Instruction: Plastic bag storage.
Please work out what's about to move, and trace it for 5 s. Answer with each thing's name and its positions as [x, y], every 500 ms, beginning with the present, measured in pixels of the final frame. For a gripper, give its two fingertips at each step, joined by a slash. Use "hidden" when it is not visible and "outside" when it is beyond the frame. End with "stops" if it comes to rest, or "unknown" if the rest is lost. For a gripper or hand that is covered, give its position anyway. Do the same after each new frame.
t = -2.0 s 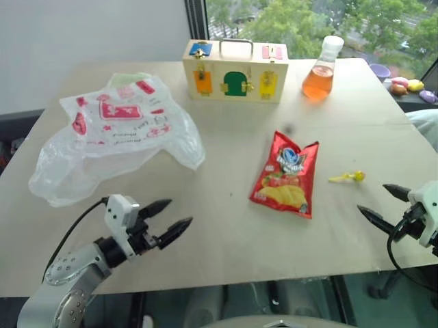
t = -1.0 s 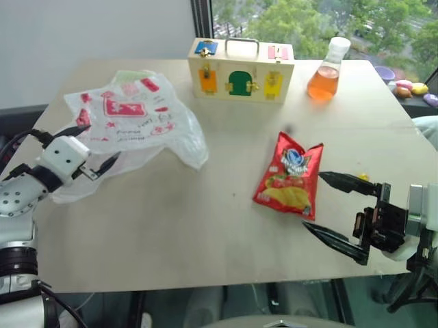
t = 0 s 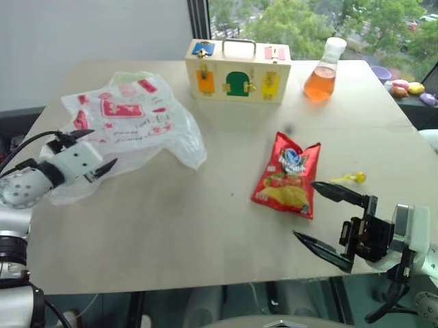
white plastic bag with red print: [120, 133] [119, 133] [181, 148] [182, 144] [183, 140] [188, 128] [191, 127] [205, 133] [222, 142] [240, 151] [233, 141]
red chip packet: [287, 176] [287, 176] [287, 176] [273, 178] [259, 180] [235, 219] [211, 212] [220, 190] [245, 170] [270, 149] [240, 135]
left gripper: [95, 130]/[118, 159] [110, 119]/[114, 122] [180, 100]/[184, 105] [179, 92]/[183, 96] [178, 84]/[182, 87] [192, 72]/[196, 75] [198, 69]/[203, 73] [213, 91]/[217, 94] [225, 108]/[228, 111] [236, 126]/[240, 128] [258, 113]/[261, 115]
right gripper: [292, 230]/[310, 183] [288, 211]/[309, 177] [299, 193]/[322, 188] [290, 193]/[303, 188] [281, 193]/[284, 189] [276, 219]/[281, 210] [243, 210]/[248, 201] [249, 190]/[254, 184] [269, 173]/[274, 168] [289, 156]/[293, 152] [233, 140]/[238, 136]

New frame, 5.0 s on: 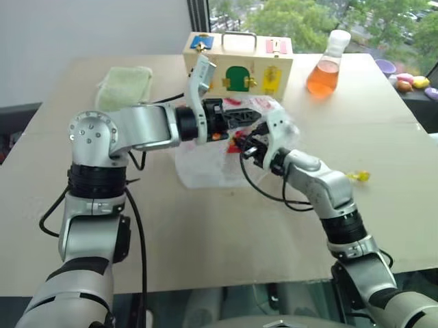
white plastic bag with red print: [233, 141] [244, 141] [245, 141] [248, 141] [246, 141] [245, 142] [242, 141] [237, 140] [236, 139] [236, 138] [260, 115]
red chip packet: [240, 135] [241, 135] [240, 135] [241, 135] [239, 136] [237, 137] [232, 139] [227, 142] [228, 142] [229, 142] [261, 137]
yellow lollipop: [350, 177] hidden hidden [340, 175] [307, 163] [274, 150] [258, 144] [256, 143] [257, 144] [258, 145] [254, 136]
left gripper: [258, 113]/[261, 115] [238, 102]/[241, 105] [236, 102]/[238, 105] [233, 102]/[236, 106] [235, 102]/[238, 106] [237, 102]/[240, 105] [231, 106]/[234, 109] [217, 116]/[221, 119] [209, 129]/[213, 131] [202, 142]/[206, 143] [153, 87]/[157, 88]
right gripper: [233, 140]/[238, 136] [277, 167]/[297, 138] [320, 174]/[333, 158] [345, 181]/[355, 173] [321, 176]/[339, 162] [298, 170]/[324, 151] [306, 148]/[326, 137] [315, 141]/[320, 138] [311, 147]/[317, 143] [308, 153]/[313, 149] [315, 77]/[319, 76]

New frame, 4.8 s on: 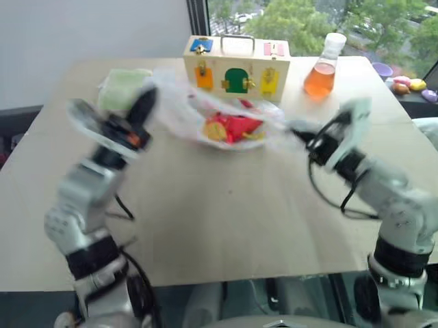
white plastic bag with red print: [223, 116] [316, 113] [328, 108] [322, 151] [301, 167] [277, 178] [271, 164] [271, 137] [268, 95] [261, 76] [262, 132]
red chip packet: [231, 126] [307, 152] [311, 157] [285, 166] [271, 163] [261, 157] [261, 151] [268, 144] [260, 123] [244, 115] [253, 138]
left gripper: [153, 87]/[157, 88] outside [242, 128]/[253, 135] [229, 141]/[239, 148] [224, 171]/[230, 189] [222, 206]/[223, 237] [224, 177]/[223, 208] [221, 111]/[223, 126] [218, 58]/[222, 61] [168, 23]/[172, 25] [190, 112]/[194, 114]
right gripper: [288, 129]/[292, 127] [356, 0]/[360, 0] [348, 0]/[352, 0] [369, 122]/[373, 119] [336, 170]/[339, 165] [288, 198]/[291, 194] [285, 178]/[287, 174] [296, 134]/[299, 131] [305, 100]/[308, 97] [354, 74]/[357, 70] [333, 146]/[336, 143]

